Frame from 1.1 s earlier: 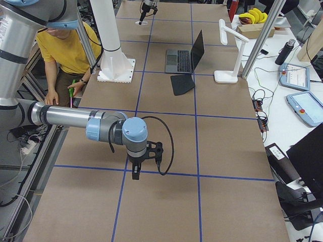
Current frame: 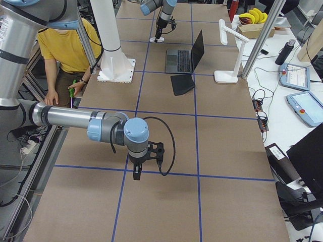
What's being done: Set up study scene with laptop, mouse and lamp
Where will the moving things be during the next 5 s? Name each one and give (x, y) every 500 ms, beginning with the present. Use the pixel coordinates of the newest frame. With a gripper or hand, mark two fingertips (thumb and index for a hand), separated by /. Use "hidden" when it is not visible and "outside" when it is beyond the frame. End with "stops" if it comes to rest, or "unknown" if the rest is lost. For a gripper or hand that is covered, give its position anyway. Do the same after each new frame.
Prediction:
white computer mouse: (157, 39) (166, 52) (173, 62) (179, 70) (182, 76) (182, 79) stops
hand on the left: (58, 104)/(52, 106) (58, 103)/(52, 107) (58, 103)/(53, 107) (58, 103)/(53, 107) (58, 101)/(55, 105) (60, 96)/(59, 100) (68, 83)/(69, 88) (80, 64)/(84, 72) (84, 59)/(88, 68) stops
robot's left gripper: (156, 40)/(156, 44) (164, 51)/(165, 56) (176, 68)/(177, 73) (179, 72)/(180, 77) (180, 74)/(181, 81) (179, 72)/(180, 79) (175, 55)/(175, 61) (174, 33)/(173, 38) (178, 15)/(174, 21) outside/(174, 5) outside
robot's right gripper: (140, 159)/(138, 177) (141, 159)/(139, 177) (141, 160)/(140, 178) (142, 160)/(140, 178) (143, 159)/(141, 177) (143, 159)/(142, 177) (143, 159)/(142, 177) (145, 159)/(143, 177) (147, 158)/(146, 176) (150, 157)/(150, 175) (150, 157)/(150, 175)

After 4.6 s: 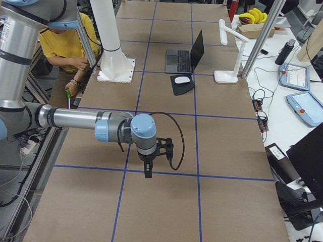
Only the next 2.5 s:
robot's left gripper: outside/(173, 3) outside stops

